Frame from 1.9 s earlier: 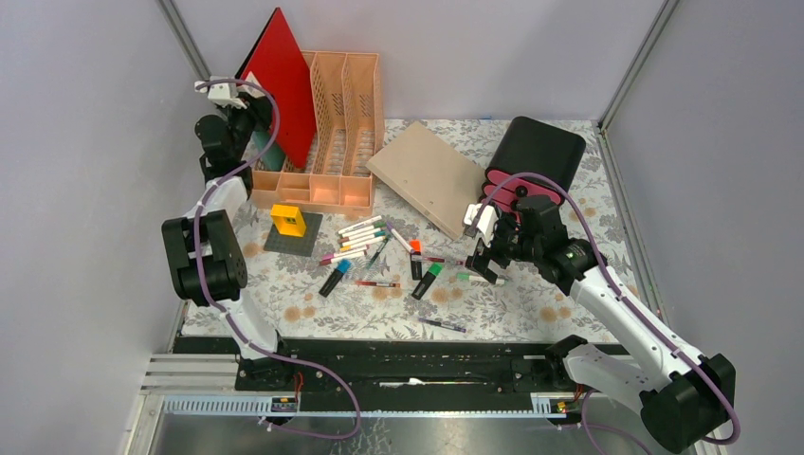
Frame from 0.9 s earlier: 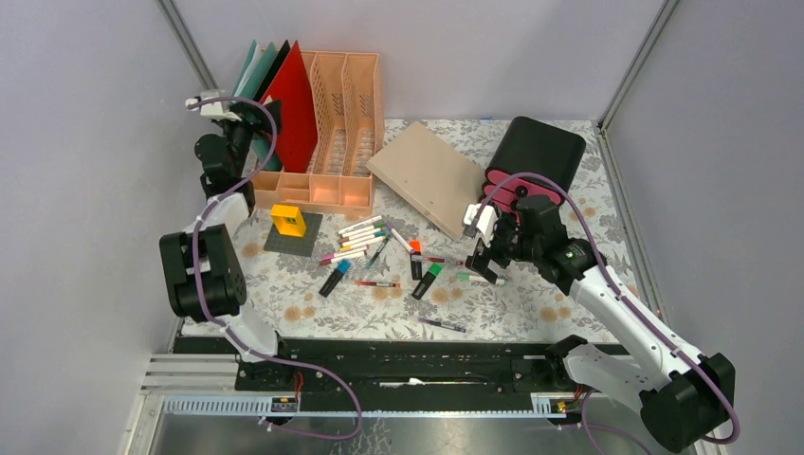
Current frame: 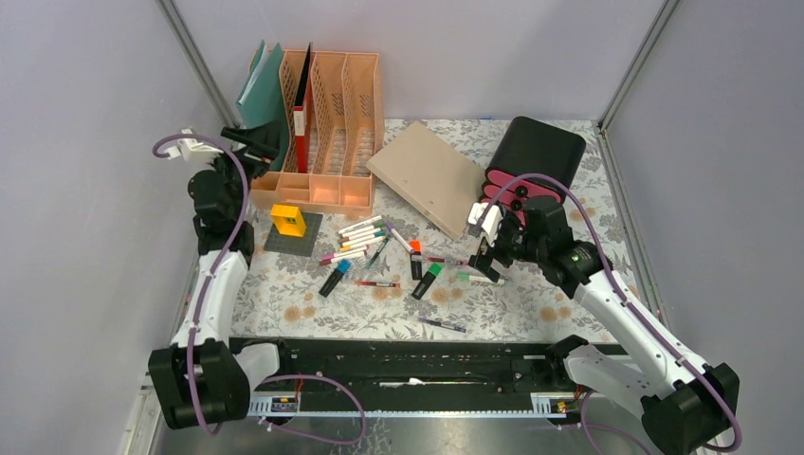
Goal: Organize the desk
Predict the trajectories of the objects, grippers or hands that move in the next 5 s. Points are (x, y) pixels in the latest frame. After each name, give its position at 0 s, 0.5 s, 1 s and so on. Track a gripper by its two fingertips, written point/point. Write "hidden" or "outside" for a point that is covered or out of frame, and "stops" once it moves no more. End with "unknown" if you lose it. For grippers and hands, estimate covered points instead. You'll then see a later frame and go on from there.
beige binder: (427, 177) (427, 177) (427, 177) (427, 177) (427, 177) (427, 177) (427, 177) (428, 177) (426, 179) (417, 180) (412, 185)
robot's left gripper: (265, 138)/(279, 119) (322, 187)/(340, 181) (340, 205)/(362, 204) (368, 224)/(391, 223) (387, 231)/(407, 222) (401, 211)/(420, 197) (407, 201)/(420, 186) (414, 194)/(420, 186) (416, 194)/(419, 192) (408, 196)/(412, 195) (395, 201)/(398, 201)

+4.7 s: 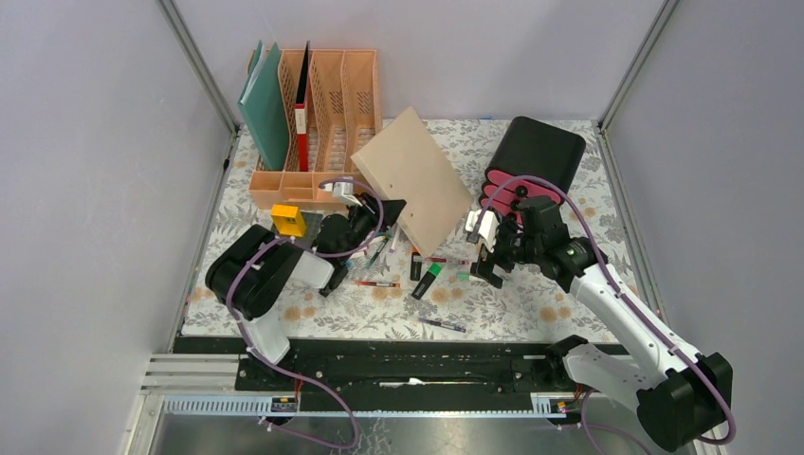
beige binder: (412, 180) (412, 189) (413, 199) (413, 208) (419, 213) (425, 218) (428, 223) (428, 227) (424, 228) (396, 204) (354, 170)
robot's left gripper: (401, 200)/(405, 199) (386, 202)/(389, 203) (381, 216)/(383, 218) (383, 233)/(384, 235) (388, 239)/(388, 242) (390, 236)/(390, 239) (393, 227)/(390, 237) (393, 229)/(392, 235) (391, 231)/(391, 232) (367, 217)/(367, 217) (337, 196)/(338, 196)
robot's right gripper: (471, 272)/(480, 236) (469, 270)/(479, 233) (473, 247)/(491, 218) (472, 241)/(489, 217) (465, 249)/(474, 226) (465, 241)/(466, 241) (467, 248)/(467, 248) (469, 250)/(469, 250) (469, 262)/(472, 239) (481, 249)/(497, 220) (482, 245)/(500, 218)

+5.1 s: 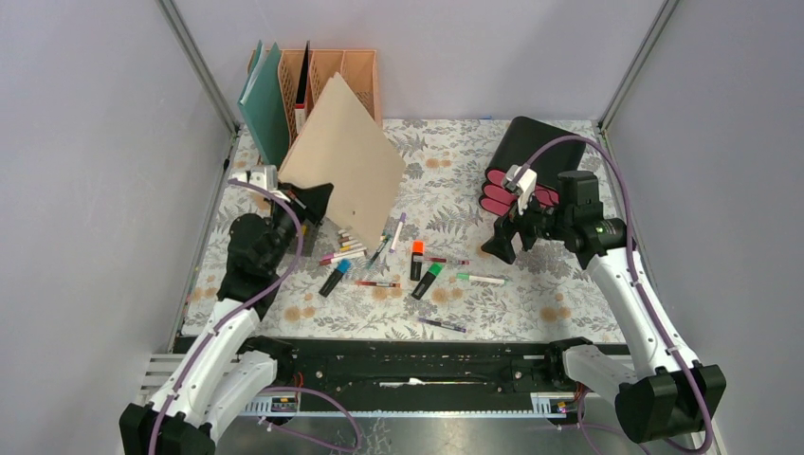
beige binder: (342, 160) (321, 120) (308, 87) (313, 87) (318, 89) (318, 94) (320, 100) (322, 104) stops
robot's left gripper: (329, 183)/(330, 183) (310, 144)/(312, 144) (301, 116)/(302, 116) (304, 104)/(306, 104) (315, 107)/(317, 107) (312, 108)/(313, 108) (317, 114)/(318, 114) (314, 120)/(322, 120) (279, 103)/(315, 98) (305, 151)/(329, 148) (345, 185)/(356, 182)

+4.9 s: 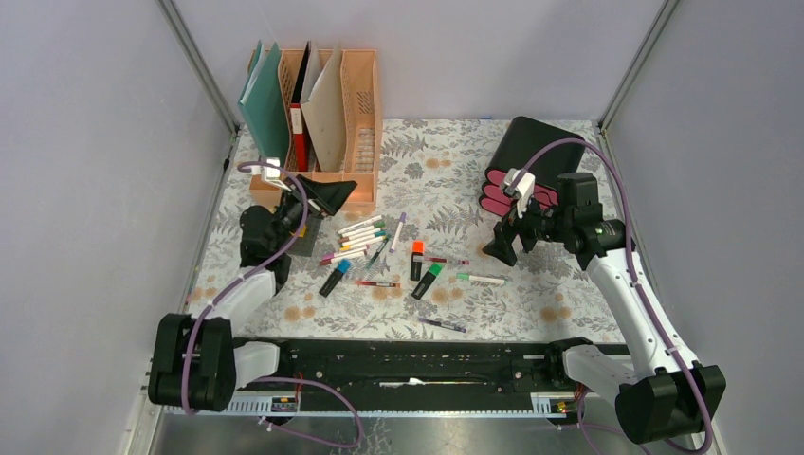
robot's left gripper: (342, 182)/(354, 180) (389, 214)/(400, 216) (399, 226)/(415, 231) (379, 222)/(400, 231) (374, 226)/(396, 235) (373, 231)/(395, 239) stops
robot's right gripper: (483, 249)/(501, 220) (485, 244)/(505, 217) (490, 212)/(520, 204) (496, 206)/(523, 214) (508, 194)/(529, 207) (514, 182)/(531, 195) (520, 184)/(531, 196) (521, 184)/(528, 193) (515, 189)/(521, 198) (501, 197)/(513, 211) (480, 206)/(504, 220)

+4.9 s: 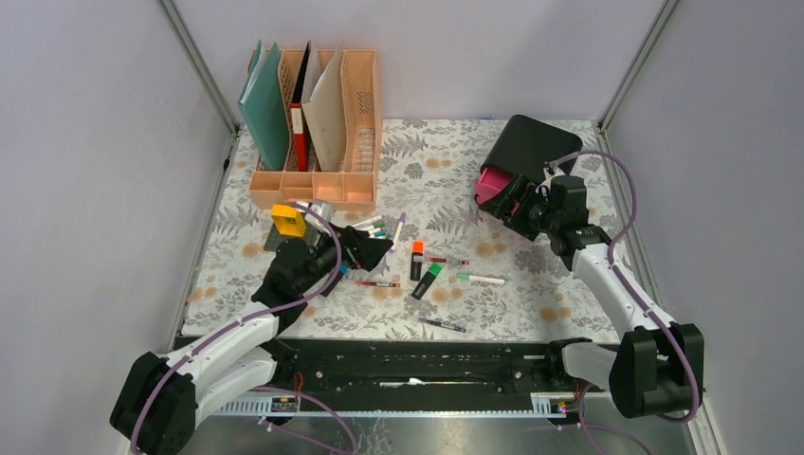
black highlighter with green cap: (426, 282) (426, 282) (426, 282) (426, 282) (426, 282) hidden hidden hidden (436, 258) (449, 250) (461, 244)
robot's left gripper: (370, 232)/(392, 240) (371, 231)/(393, 237) (378, 245)/(399, 249) (394, 264)/(422, 271) (414, 274)/(446, 287) (420, 278)/(443, 289) (430, 279)/(437, 283) (426, 281)/(434, 285) (432, 263)/(438, 266) (447, 246)/(452, 245) (461, 243)/(466, 242)
robot's right gripper: (481, 206)/(504, 221) (486, 207)/(514, 200) (482, 242)/(501, 215) (484, 254)/(501, 226) (485, 253)/(504, 225) (486, 253)/(505, 225) (486, 254)/(505, 226) (485, 256)/(503, 229) (479, 263)/(491, 233) (471, 261)/(482, 237) (460, 260)/(471, 240)

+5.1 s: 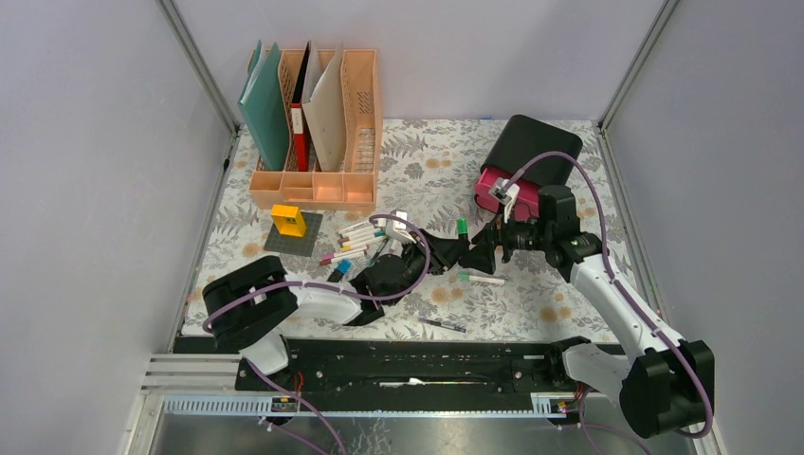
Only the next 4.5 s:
black highlighter with green cap: (464, 243) (469, 236) (474, 233) (492, 220) (509, 196) (511, 182) hidden hidden hidden hidden
robot's left gripper: (463, 241)/(468, 240) (468, 237)/(473, 236) (455, 240)/(472, 246) (413, 236)/(437, 253) (385, 253)/(414, 271) (377, 256)/(406, 273) (370, 257)/(400, 273) (361, 252)/(393, 268) (337, 248)/(370, 251) (329, 263)/(357, 264)
robot's right gripper: (458, 261)/(470, 241) (462, 254)/(464, 251) (469, 251)/(471, 248) (492, 233)/(495, 229) (517, 206)/(520, 202) (525, 194)/(529, 190) (526, 195)/(538, 182) (508, 203)/(533, 175) (489, 247)/(505, 218) (486, 252)/(500, 222)

